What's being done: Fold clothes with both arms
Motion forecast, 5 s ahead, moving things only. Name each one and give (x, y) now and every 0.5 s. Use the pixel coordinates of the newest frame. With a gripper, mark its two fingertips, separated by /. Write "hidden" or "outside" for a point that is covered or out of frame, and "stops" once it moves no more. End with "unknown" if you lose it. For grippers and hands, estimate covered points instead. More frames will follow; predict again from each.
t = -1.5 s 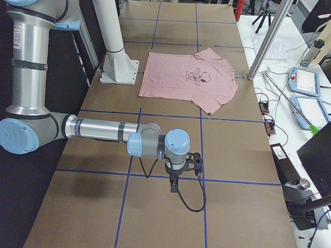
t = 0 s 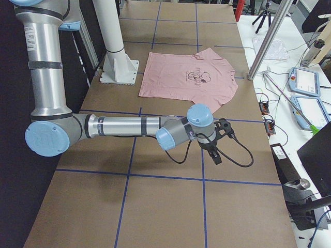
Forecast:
robot's right gripper: (208, 145)/(217, 161) (218, 117)/(224, 131) (218, 97)/(220, 109) (214, 101)/(216, 110) (210, 105)/(212, 113) (209, 109)/(211, 116) (210, 109)/(211, 116) (209, 111)/(210, 117) (210, 113)/(210, 114) (212, 105)/(212, 105) (212, 91)/(212, 91)

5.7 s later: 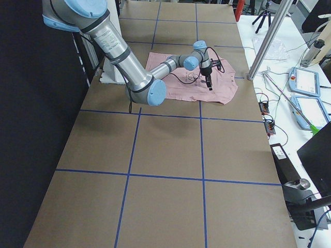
robot's left gripper: outside (209, 2)/(204, 6) (210, 21)/(208, 24) (212, 40)/(212, 42) (213, 45)/(212, 48) (212, 47)/(212, 50) (211, 49)/(211, 51) stops
robot's right gripper: (211, 86)/(211, 90) (214, 78)/(216, 86) (218, 88)/(223, 98) (217, 99)/(223, 109) (216, 100)/(223, 110) stops

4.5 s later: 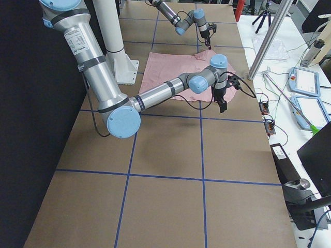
robot's left gripper: (210, 50)/(210, 51) (211, 50)/(211, 50) (208, 55)/(208, 55) (210, 64)/(210, 64) (208, 61)/(208, 64) (198, 49)/(197, 54) (179, 44)/(177, 47) (160, 49)/(159, 53) (153, 52)/(153, 55) stops
robot's right gripper: (216, 101)/(222, 112) (216, 101)/(222, 112) (215, 101)/(221, 112) (215, 101)/(221, 112) (213, 99)/(219, 109) (196, 86)/(199, 96) (166, 78)/(165, 88) (148, 79)/(146, 89) stops

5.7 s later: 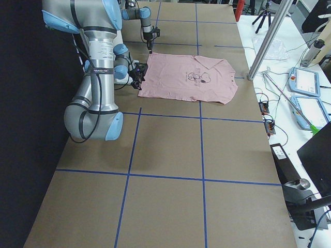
pink t-shirt: (188, 78) (188, 78) (188, 78) (188, 78) (188, 78) (184, 75) (179, 73) (175, 71) (174, 70) (180, 72) (183, 73)
robot's left gripper: (151, 54)/(151, 55) (151, 54)/(151, 55) (151, 55)/(151, 55) (151, 55)/(151, 55) (151, 55)/(151, 55) (151, 55)/(151, 55) (146, 45)/(146, 45) (139, 23)/(139, 23) (154, 30)/(154, 30) (174, 34)/(174, 34) (187, 35)/(187, 35)
robot's right gripper: (144, 81)/(141, 90) (144, 88)/(141, 93) (143, 92)/(140, 97) (143, 93)/(140, 98) (142, 94)/(139, 98) (140, 95)/(140, 95) (140, 86)/(140, 86) (134, 69)/(134, 70) (147, 66)/(147, 67) (168, 68)/(168, 68) (185, 75)/(185, 75)

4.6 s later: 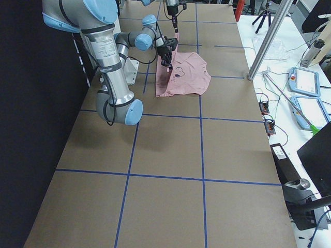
pink t-shirt: (182, 73) (184, 73) (185, 73) (187, 73) (187, 73) (187, 73) (187, 73) (187, 73) (186, 71) (189, 68) (198, 61)
robot's left gripper: (177, 33)/(177, 34) (190, 37)/(190, 37) (203, 44)/(203, 45) (204, 40)/(203, 45) (195, 37)/(193, 42) (176, 45)/(176, 49) (171, 49)/(170, 53) (168, 52)/(168, 54) (168, 53)/(168, 53) (178, 46)/(178, 46) (207, 41)/(207, 41)
robot's right gripper: (172, 69)/(172, 70) (189, 77)/(189, 77) (207, 91)/(207, 92) (211, 90)/(210, 97) (206, 83)/(206, 93) (205, 82)/(205, 92) (205, 82)/(205, 92) stops

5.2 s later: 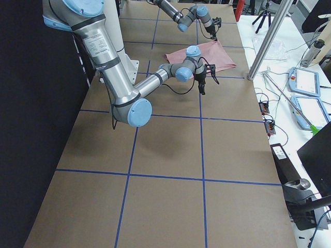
pink t-shirt: (202, 59) (205, 58) (207, 58) (207, 58) (207, 58) (207, 58) (207, 58) (206, 59) (205, 61) (197, 69) (192, 74)
robot's left gripper: (217, 42)/(217, 42) (227, 40)/(227, 42) (225, 34)/(224, 39) stops
robot's right gripper: (204, 85)/(204, 94) (203, 84)/(203, 93) (202, 73)/(201, 82) (202, 66)/(200, 72) (200, 68)/(199, 72) (200, 70)/(199, 73) (199, 71)/(199, 73) (199, 72)/(199, 72) (196, 72)/(196, 72) (182, 82)/(182, 82) (173, 86)/(173, 86)

